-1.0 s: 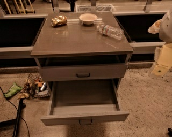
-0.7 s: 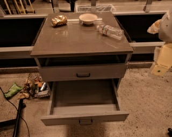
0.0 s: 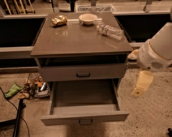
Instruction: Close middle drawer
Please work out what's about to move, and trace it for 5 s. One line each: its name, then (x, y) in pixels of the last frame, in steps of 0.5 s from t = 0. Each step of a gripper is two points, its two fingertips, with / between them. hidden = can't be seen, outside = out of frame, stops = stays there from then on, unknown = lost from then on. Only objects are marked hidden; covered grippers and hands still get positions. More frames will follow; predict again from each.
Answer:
robot gripper: (128, 57)/(134, 96) (116, 72)/(122, 108) (110, 80)/(115, 114) (107, 85)/(112, 117) (104, 90)/(109, 120) (101, 97)/(106, 122) (99, 110)/(101, 123) (100, 115)/(102, 122) (101, 120)/(102, 122) (100, 124)/(102, 126) (100, 126)/(102, 128)

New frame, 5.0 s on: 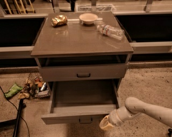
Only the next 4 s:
gray drawer with black handle: (84, 101) (84, 100) (84, 99) (84, 98) (84, 97) (84, 96) (84, 92) (84, 88) (84, 83)
robot gripper: (100, 126)/(102, 128) (100, 126)/(102, 129) (100, 123)/(103, 131) (100, 119)/(105, 134) (101, 114)/(107, 136) (100, 110)/(104, 131) (101, 105)/(104, 126) (103, 98)/(104, 121) (105, 92)/(105, 116)

